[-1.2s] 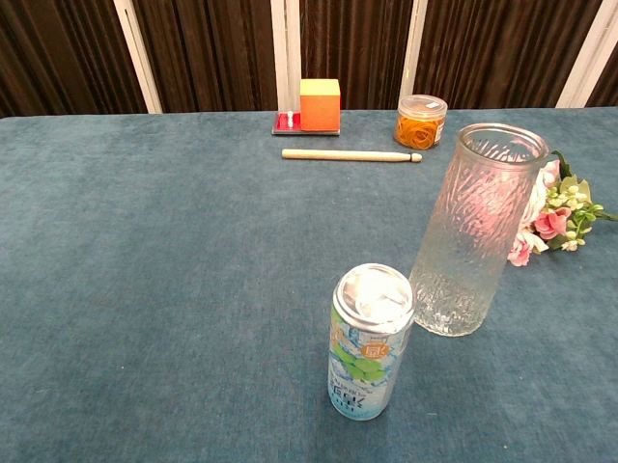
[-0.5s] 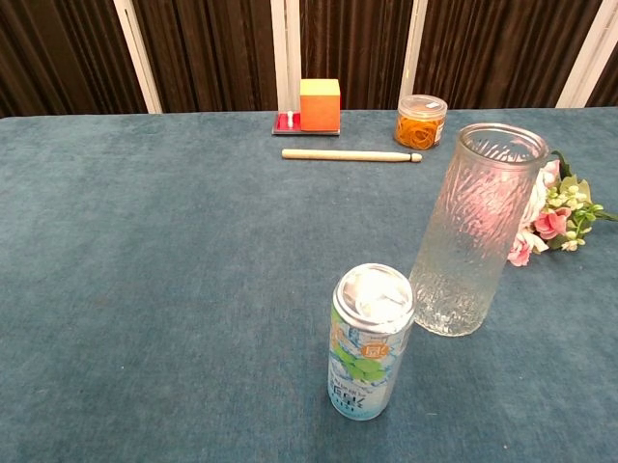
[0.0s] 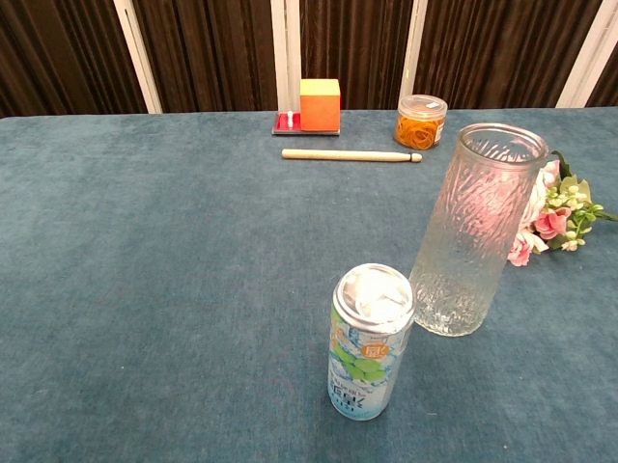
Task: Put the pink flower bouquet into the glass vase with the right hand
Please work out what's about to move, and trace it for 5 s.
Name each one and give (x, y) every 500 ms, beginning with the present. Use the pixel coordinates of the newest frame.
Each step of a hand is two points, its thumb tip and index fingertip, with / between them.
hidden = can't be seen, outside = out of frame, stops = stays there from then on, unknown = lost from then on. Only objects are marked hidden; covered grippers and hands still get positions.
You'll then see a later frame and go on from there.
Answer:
pink flower bouquet: (536, 206) (536, 206) (535, 205) (531, 205) (529, 175) (529, 125) (539, 31) (518, 3) (515, 3) (534, 7) (543, 28)
right robot hand: outside (606, 150)/(572, 147) (574, 205)/(537, 163) (538, 237)/(508, 183) (531, 196)/(506, 158) (535, 133)/(510, 104) outside outside outside outside outside

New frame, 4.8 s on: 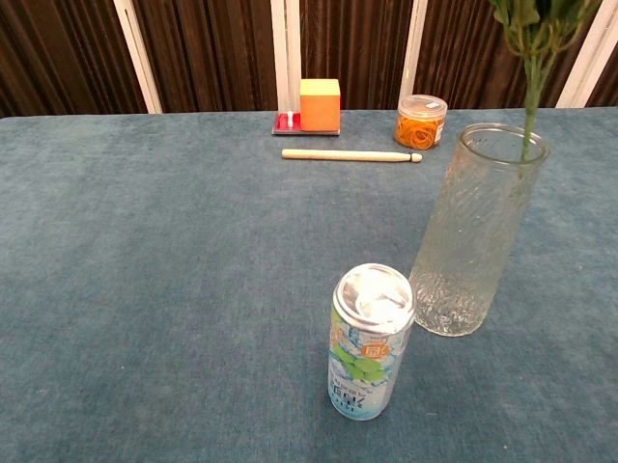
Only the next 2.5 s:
pink flower bouquet: (544, 12) (543, 53) (546, 72) (528, 83) (523, 85) (522, 85)

